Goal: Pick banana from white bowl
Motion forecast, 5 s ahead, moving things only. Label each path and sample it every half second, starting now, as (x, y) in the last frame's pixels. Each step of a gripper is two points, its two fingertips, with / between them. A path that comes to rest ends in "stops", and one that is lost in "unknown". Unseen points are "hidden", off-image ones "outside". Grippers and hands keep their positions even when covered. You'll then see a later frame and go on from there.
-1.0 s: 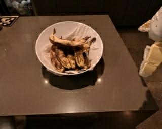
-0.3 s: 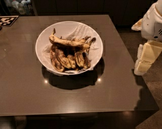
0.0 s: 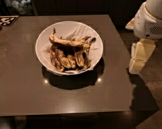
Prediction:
robot gripper: (133, 73)/(126, 27) (128, 71)/(122, 27) (109, 64)/(106, 24) (93, 59)/(93, 21) (84, 55)/(84, 19) (76, 54)/(77, 19) (69, 52)/(71, 19) (69, 54)/(71, 25) (69, 55)/(71, 32) (70, 51)/(71, 40) (70, 50)/(71, 40)

